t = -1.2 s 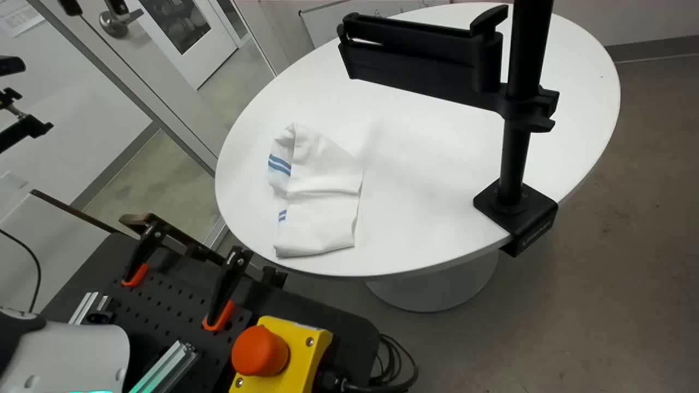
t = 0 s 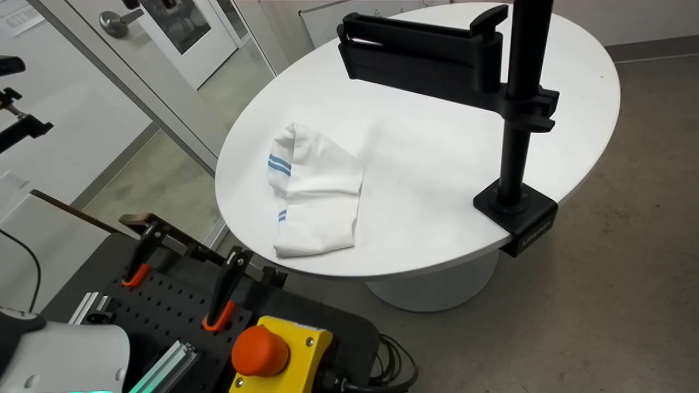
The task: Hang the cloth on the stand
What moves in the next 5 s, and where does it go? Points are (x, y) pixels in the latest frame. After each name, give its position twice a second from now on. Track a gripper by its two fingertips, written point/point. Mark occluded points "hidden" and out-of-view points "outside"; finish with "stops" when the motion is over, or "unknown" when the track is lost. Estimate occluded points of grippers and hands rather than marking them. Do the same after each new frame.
white cloth with blue stripes: (316, 193) (316, 193) (316, 193) (316, 193) (316, 193) (316, 193) (316, 193) (316, 192) (311, 185) (295, 161) (274, 128)
gripper: (172, 11)/(138, 9) (221, 47)/(197, 48) (241, 73)/(223, 74) (265, 110)/(247, 107) (289, 124)/(270, 119) (299, 130)/(280, 125) (305, 134)/(290, 129) (301, 136)/(298, 135) (295, 127)/(294, 127) (270, 85)/(269, 84) (231, 42)/(230, 42)

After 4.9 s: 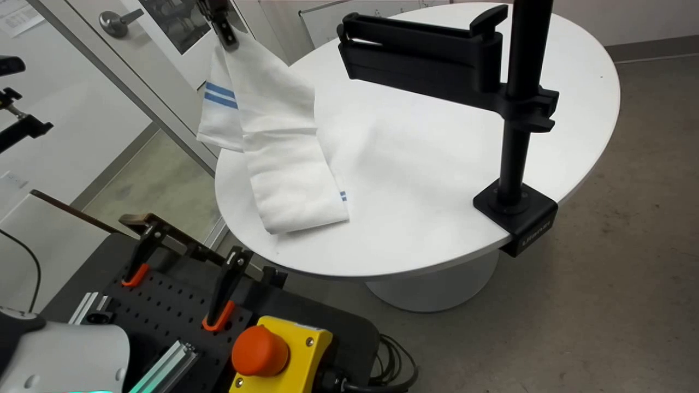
white cloth with blue stripes: (275, 134) (264, 91) (268, 60) (283, 26) (284, 9) (297, 5) (332, 19) (369, 42) (381, 62) (393, 81) (400, 93)
gripper: (236, 49)/(235, 48) outside outside outside outside outside outside outside outside outside outside

